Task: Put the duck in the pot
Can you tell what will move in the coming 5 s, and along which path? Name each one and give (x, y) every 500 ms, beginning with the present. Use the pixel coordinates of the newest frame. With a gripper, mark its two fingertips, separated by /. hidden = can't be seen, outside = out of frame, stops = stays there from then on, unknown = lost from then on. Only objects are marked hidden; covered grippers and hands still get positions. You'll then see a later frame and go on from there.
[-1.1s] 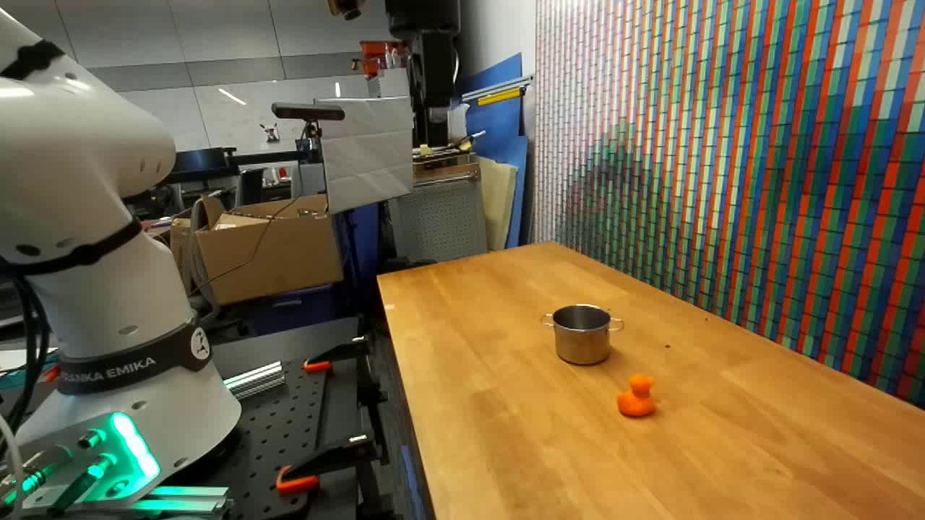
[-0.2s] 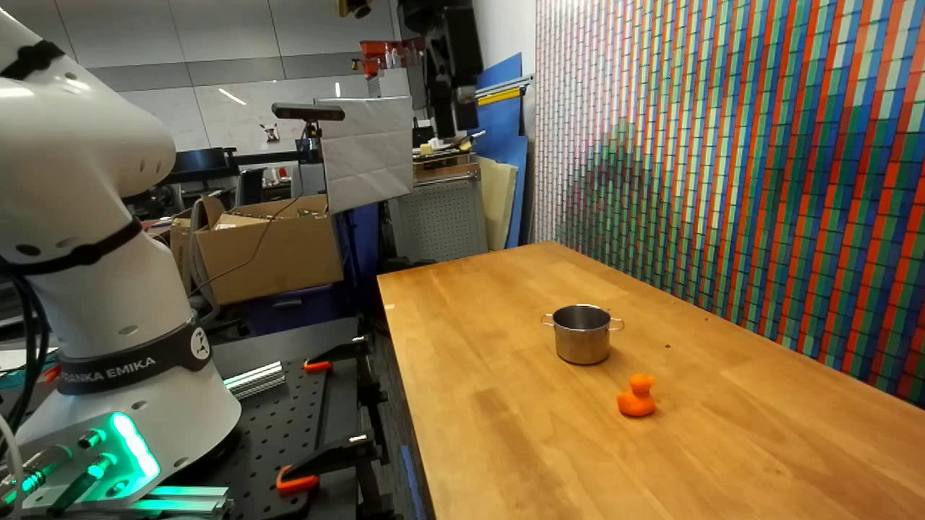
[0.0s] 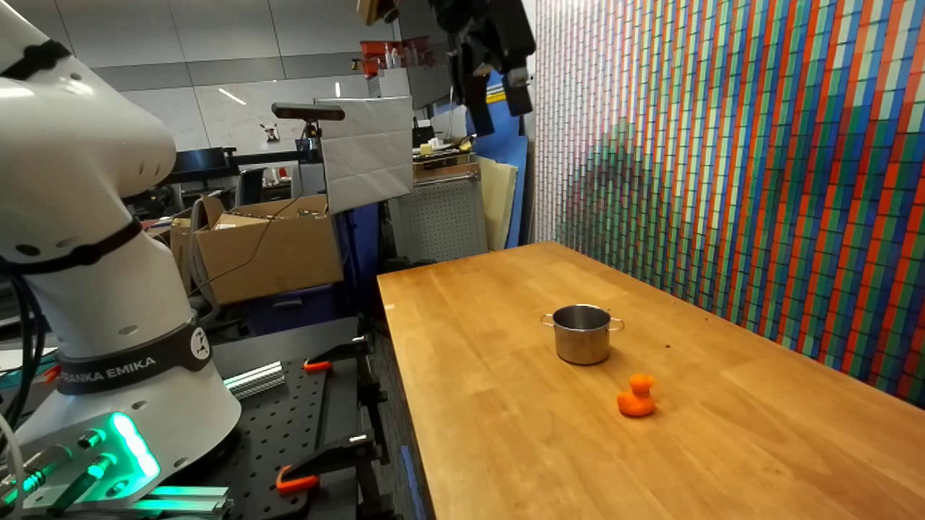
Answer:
orange toy duck: (636, 397) (636, 397) (636, 397) (636, 397) (636, 397) (636, 397) (636, 397) (629, 380) (623, 362) (613, 331) (600, 291)
gripper: (523, 113)/(488, 134) (629, 194)/(573, 201) (670, 290)/(608, 277) (666, 358)/(610, 329) (646, 393)/(597, 356) (642, 436)/(600, 392) (651, 416)/(611, 378) (648, 412)/(630, 394) (625, 391)/(613, 373) (639, 338)/(628, 320) (609, 304)/(602, 286)

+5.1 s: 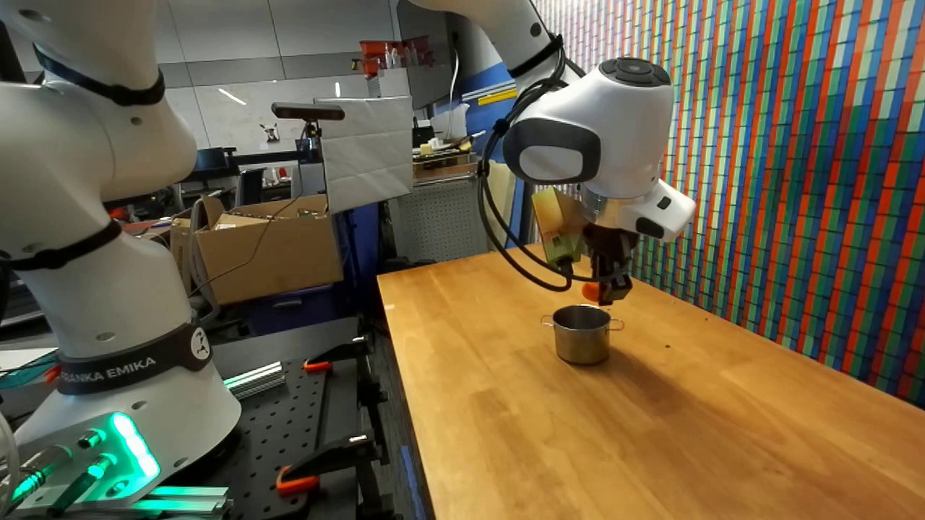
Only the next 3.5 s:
orange toy duck: (598, 286) (586, 315) (581, 335) stops
gripper: (604, 304)/(597, 286) (587, 320)/(579, 291) (625, 335)/(599, 295) (622, 345)/(583, 310) (529, 329)/(504, 293) (517, 327)/(494, 291) stops

